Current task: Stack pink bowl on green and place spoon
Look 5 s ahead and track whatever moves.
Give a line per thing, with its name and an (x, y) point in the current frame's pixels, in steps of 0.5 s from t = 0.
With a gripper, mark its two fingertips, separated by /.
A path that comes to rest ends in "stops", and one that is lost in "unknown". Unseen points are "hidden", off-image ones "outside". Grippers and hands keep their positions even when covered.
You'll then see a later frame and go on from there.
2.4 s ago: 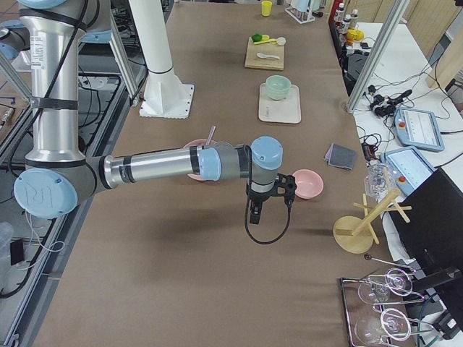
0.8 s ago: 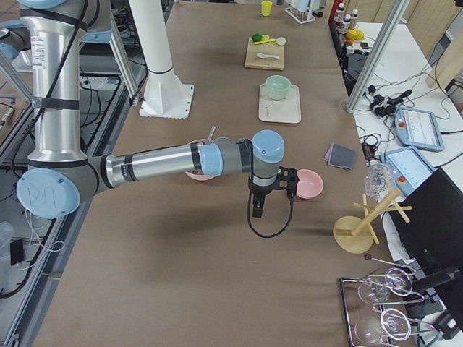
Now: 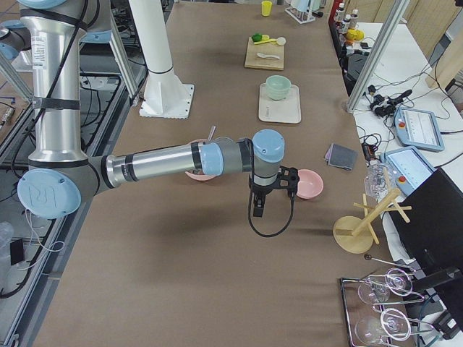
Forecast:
robot's left gripper: outside outside outside outside outside stops
robot's right gripper: (260, 190)/(258, 213) (260, 189)/(258, 213) (260, 189)/(259, 212) (262, 188)/(261, 212) (269, 186)/(267, 209) (285, 177)/(284, 200) (297, 181)/(295, 202) (306, 185)/(304, 204) (303, 186)/(302, 204) (301, 189)/(300, 203) (299, 196)/(299, 197)

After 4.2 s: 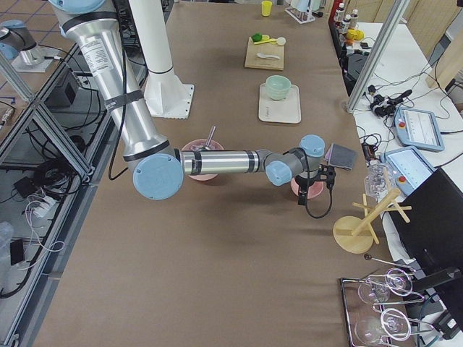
small pink bowl: (307, 184) (304, 183) (303, 179) (308, 165) (310, 151) (309, 135) (309, 121) (308, 116) (307, 112) (306, 110) (305, 107)
robot's left gripper: outside/(271, 0) outside/(271, 0) outside/(271, 1) (276, 5)/(274, 10) (274, 24)/(274, 30) (271, 41)/(271, 49) (273, 51)/(273, 58) (272, 54)/(272, 60) stops
robot's right gripper: (302, 186)/(301, 204) (300, 192)/(299, 201) (301, 194)/(301, 195) (306, 179)/(306, 180) (308, 158)/(307, 159) (303, 141)/(302, 142) (302, 131)/(302, 132) (302, 126)/(302, 127) (300, 122)/(300, 123) (300, 120)/(299, 120) (300, 117)/(299, 118)

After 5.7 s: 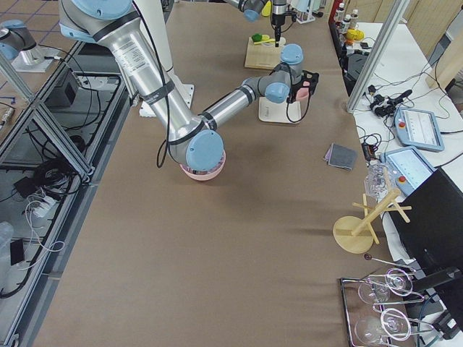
small pink bowl: (296, 90) (289, 81) (284, 76) (282, 78) (280, 80) stops
white spoon: (272, 45) hidden hidden hidden hidden (274, 47) (278, 52) (281, 56) (282, 63) (281, 71) (283, 75)
robot's left gripper: (276, 47)/(276, 48) (276, 46)/(276, 47) (276, 47)/(276, 48) (276, 47)/(276, 48) (276, 47)/(276, 48) (276, 47)/(277, 48) (284, 47)/(284, 48) (289, 54)/(289, 55) (288, 68)/(287, 69) (289, 71)/(289, 72) (291, 68)/(291, 71)
robot's right gripper: (294, 99)/(293, 100) (288, 87)/(288, 88) (282, 83)/(282, 84) (279, 85)/(279, 86) (279, 85)/(278, 86) (280, 81)/(277, 89) (287, 77)/(282, 92) (295, 89)/(290, 105) (298, 98)/(293, 115) (297, 102)/(292, 119) (295, 108)/(291, 125)

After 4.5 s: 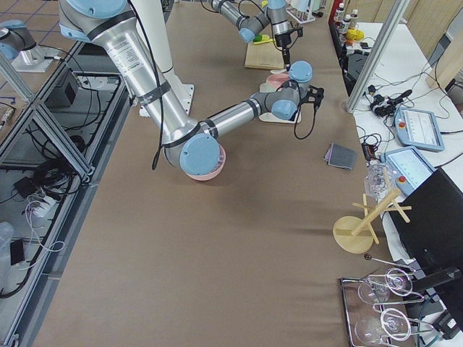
robot's left gripper: (289, 71)/(289, 72) (291, 68)/(290, 71) (293, 48)/(294, 53) (294, 10)/(293, 18) outside/(282, 7) (277, 1)/(275, 10) outside/(276, 4) outside/(269, 0) outside stops
robot's right gripper: (297, 102)/(293, 119) (295, 107)/(291, 124) (298, 123)/(293, 141) (300, 164)/(300, 183) (296, 198)/(301, 219) (278, 197)/(284, 220) (260, 200)/(262, 223) (254, 205)/(255, 229) (253, 207)/(253, 231) stops

